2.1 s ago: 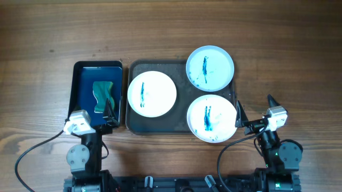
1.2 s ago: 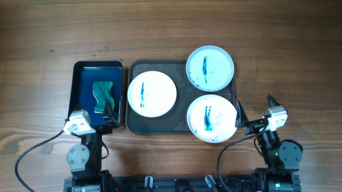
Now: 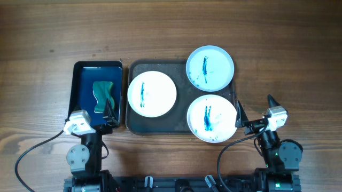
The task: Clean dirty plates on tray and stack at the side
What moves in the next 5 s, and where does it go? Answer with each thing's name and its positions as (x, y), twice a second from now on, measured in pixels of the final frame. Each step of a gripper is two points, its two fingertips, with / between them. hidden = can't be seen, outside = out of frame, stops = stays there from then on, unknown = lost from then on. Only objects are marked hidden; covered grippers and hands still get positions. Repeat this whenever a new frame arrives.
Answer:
robot's left gripper: (79, 106)/(106, 100) (79, 106)/(106, 100) (79, 106)/(106, 100) (79, 106)/(106, 100) (81, 108)/(107, 101) (59, 77)/(91, 69) (88, 81)/(114, 76) (84, 91)/(107, 79) (83, 91)/(107, 78) (84, 96)/(107, 82) (96, 98)/(108, 91)
robot's right gripper: (239, 101)/(267, 95) (239, 101)/(267, 95) (238, 101)/(267, 95) (239, 100)/(267, 95) (240, 99)/(270, 92) (235, 71)/(262, 65) (198, 70)/(215, 71) (175, 91)/(182, 91) (173, 86)/(180, 85) (175, 91)/(176, 91) (177, 90)/(177, 90)

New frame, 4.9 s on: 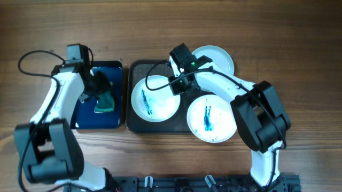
green sponge: (103, 97) (105, 98) (123, 83) (152, 96) (147, 92) (151, 93) (150, 95) (142, 91) (104, 74) (94, 70) (95, 71)
white plate with blue stain: (156, 99) (156, 98) (160, 95) (160, 93) (159, 92) (158, 94) (158, 96) (158, 95) (164, 89) (163, 72) (162, 83)
robot's left gripper: (90, 95)/(106, 86) (104, 98)/(107, 97) (112, 77)/(112, 77) (153, 95)/(153, 95) (140, 95)/(140, 95) (158, 89)/(158, 89) (154, 94)/(154, 94) (154, 96)/(154, 96) (99, 66)/(99, 66) (90, 66)/(90, 66) (90, 67)/(90, 67)
robot's right gripper: (177, 90)/(177, 90) (177, 90)/(177, 90) (183, 88)/(183, 88) (182, 87)/(182, 87) (181, 90)/(181, 90) (183, 91)/(183, 91) (181, 92)/(181, 92) (180, 93)/(181, 93) (188, 86)/(188, 85) (186, 62)/(186, 62) (187, 75)/(187, 75)

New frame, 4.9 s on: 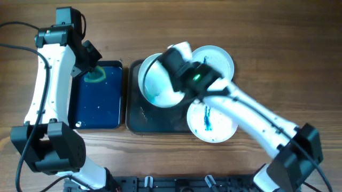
green sponge: (95, 71) (96, 71) (103, 70) (124, 78) (145, 86) (152, 88) (105, 67) (94, 63) (97, 62) stops
white plate with blue stain: (163, 80) (157, 93) (160, 94) (162, 91) (164, 89) (166, 87) (163, 88) (164, 74) (162, 72) (234, 71) (268, 76)
robot's left gripper: (90, 67)/(90, 67) (92, 67)/(92, 67) (99, 66)/(99, 66) (153, 86)/(153, 86) (146, 84)/(146, 84) (151, 86)/(151, 86) (96, 57)/(96, 57) (88, 59)/(88, 59) (91, 60)/(91, 60) stops
robot's right gripper: (186, 74)/(186, 74) (171, 90)/(184, 90) (182, 87)/(182, 87) (191, 86)/(191, 86) (189, 85)/(189, 85) (189, 85)/(189, 85) (185, 86)/(186, 86) (183, 68)/(183, 68) (178, 77)/(178, 76) (297, 69)/(297, 69) (279, 98)/(286, 105)

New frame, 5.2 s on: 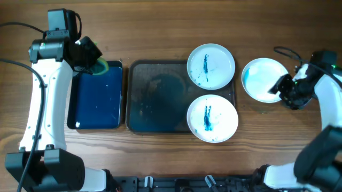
green sponge: (97, 61) (97, 61) (98, 62) (105, 65) (125, 77) (148, 99) (153, 95) (145, 100) (143, 101) (151, 102) (132, 90)
white plate with blue stain: (212, 118) (211, 118) (191, 109) (160, 97) (158, 98) (157, 98) (159, 96) (156, 103) (156, 103) (158, 102) (157, 100)
robot's left gripper: (92, 59)/(92, 59) (92, 60)/(92, 60) (92, 60)/(92, 60) (93, 61)/(93, 61) (114, 65)/(114, 64) (145, 97)/(145, 97) (164, 91)/(164, 91) (146, 100)/(147, 100) (140, 98)/(140, 98) (168, 101)/(168, 101) (138, 92)/(138, 91)
robot's right gripper: (268, 92)/(279, 101) (231, 121)/(239, 124) (211, 109)/(212, 109) (177, 97)/(185, 98) (180, 94)/(182, 94) (179, 90)/(179, 90) (181, 89)/(181, 89) (179, 95)/(179, 95) (178, 93)/(178, 93) (179, 89)/(179, 89) (179, 89)/(179, 89)

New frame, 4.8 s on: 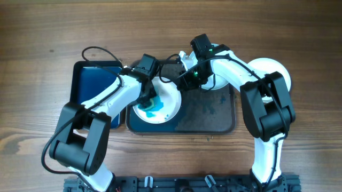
green sponge: (147, 98) (110, 77) (98, 72) (97, 71) (102, 67) (133, 55) stops
white plate with blue stain: (157, 100) (158, 99) (165, 91) (167, 70) (163, 84) (277, 71) (268, 78) stops
pale blue plate with blue stain: (211, 67) (211, 67) (211, 67) (211, 67) (211, 67) (211, 67) (211, 67) (204, 74) (195, 84) (192, 89) (189, 89)
robot's left gripper: (141, 97)/(141, 97) (109, 70)/(109, 70) (92, 69)/(93, 69) (92, 68)/(93, 68) (99, 64)/(99, 64) (129, 53)/(129, 53) (130, 53)/(130, 53) stops
robot's right gripper: (179, 89)/(179, 89) (180, 93)/(185, 92) (186, 92)/(187, 92) (187, 64)/(187, 64) (183, 73)/(184, 73) (298, 83)/(298, 83) (258, 63)/(272, 70) (227, 67)/(232, 67) (205, 94)/(210, 92) (189, 85)/(194, 84) (210, 91)/(215, 92)

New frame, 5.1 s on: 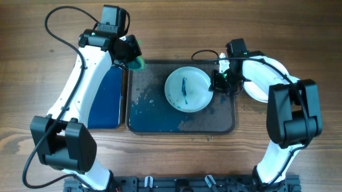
green sponge: (135, 57) (158, 71) (177, 88) (170, 86) (180, 84) (173, 84) (164, 81) (134, 73) (134, 73) (135, 69) (136, 67)
pale blue plate with blue stain: (189, 89) (182, 86) (182, 88) (180, 88) (180, 88) (179, 88) (183, 89) (193, 84) (200, 71) (211, 68) (251, 76)
robot's left gripper: (132, 54)/(132, 54) (168, 78)/(168, 78) (182, 90)/(182, 90) (167, 79)/(167, 79) (192, 91)/(192, 91) (160, 89)/(160, 89) (155, 79)/(155, 79) (133, 72)/(133, 72) (133, 72)/(133, 72) (134, 69)/(134, 69) (135, 64)/(135, 64)
robot's right gripper: (210, 90)/(211, 90) (203, 91)/(203, 91) (203, 91)/(204, 91) (203, 91)/(204, 91) (203, 92)/(203, 92) (200, 94)/(200, 94) (199, 93)/(199, 93) (226, 86)/(226, 86) (225, 64)/(225, 64) (228, 74)/(228, 74) (293, 87)/(293, 87)

